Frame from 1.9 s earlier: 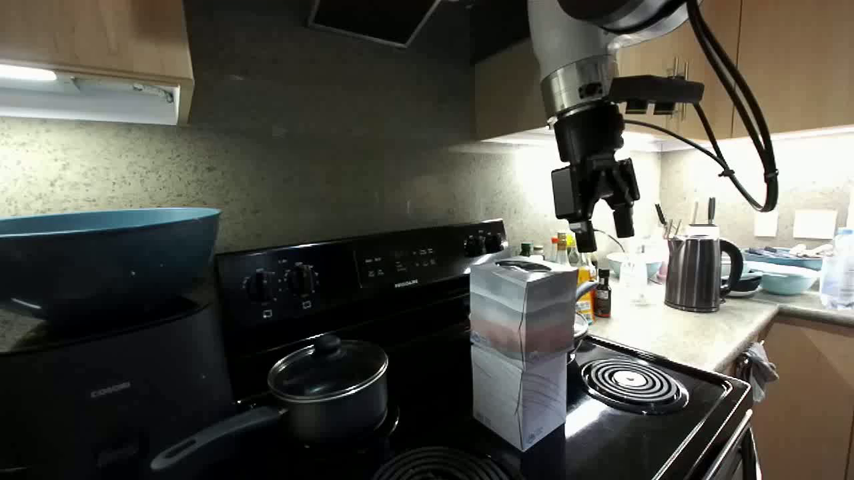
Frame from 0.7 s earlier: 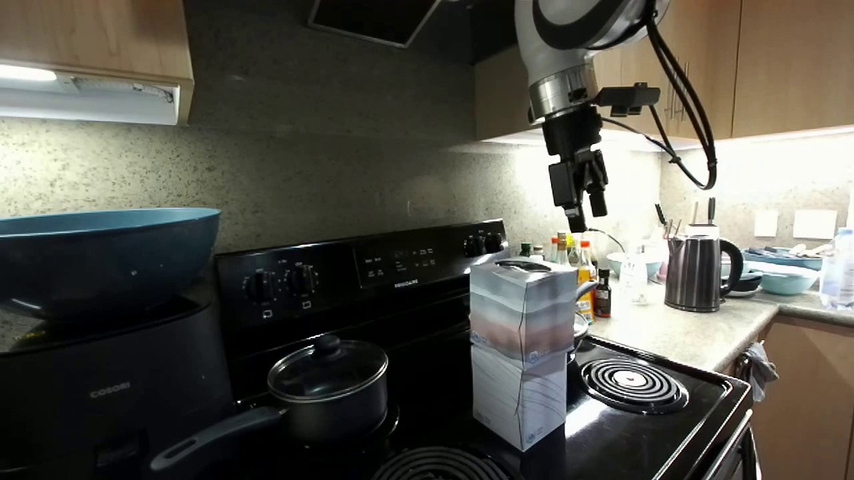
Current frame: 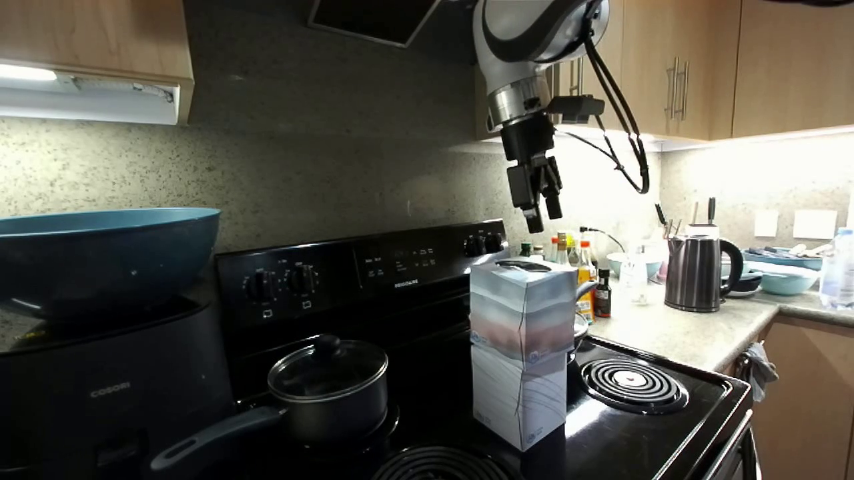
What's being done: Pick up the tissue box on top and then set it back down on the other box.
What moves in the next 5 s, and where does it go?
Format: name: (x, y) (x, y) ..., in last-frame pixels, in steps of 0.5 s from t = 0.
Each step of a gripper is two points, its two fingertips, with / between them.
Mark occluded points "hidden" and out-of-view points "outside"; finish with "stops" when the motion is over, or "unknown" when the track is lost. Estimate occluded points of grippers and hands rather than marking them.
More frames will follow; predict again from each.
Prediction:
gripper: (557, 220)/(538, 232) (564, 243)/(529, 252) (571, 249)/(530, 265) (569, 254)/(542, 265) (558, 261)/(552, 263) (556, 261)/(547, 265) (558, 248)/(530, 261) (564, 245)/(524, 261) (569, 259)/(525, 270) (564, 264)/(526, 273) (551, 270)/(534, 274)

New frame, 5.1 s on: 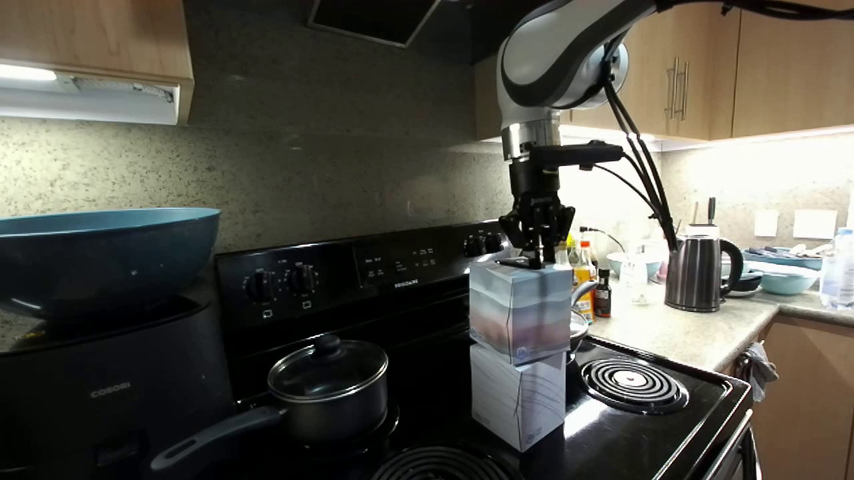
pastel striped tissue box: (520, 309) (544, 292) (516, 272) (510, 270) (490, 266) (472, 263) (466, 272) (476, 284) (495, 293) (502, 299) (503, 303)
gripper: (550, 270)/(537, 273) (562, 244)/(556, 248) (526, 232)/(524, 235) (514, 231)/(512, 233) (486, 230)/(486, 233) (473, 226)/(474, 229) (450, 235)/(452, 237) (491, 250)/(493, 251) (496, 255)/(499, 256) (479, 259)/(483, 261) (480, 263)/(484, 264)

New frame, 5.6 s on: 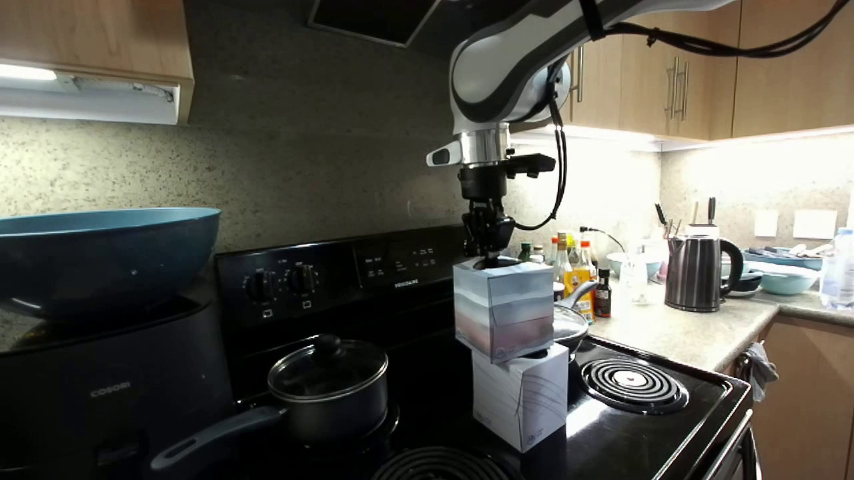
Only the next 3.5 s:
pastel striped tissue box: (503, 308) (516, 311) stops
gripper: (488, 269)/(492, 271) (502, 271)/(506, 273) (502, 273)/(512, 279) (500, 270)/(522, 283) (491, 254)/(512, 270) (492, 231)/(508, 249) (499, 205)/(506, 224) unknown

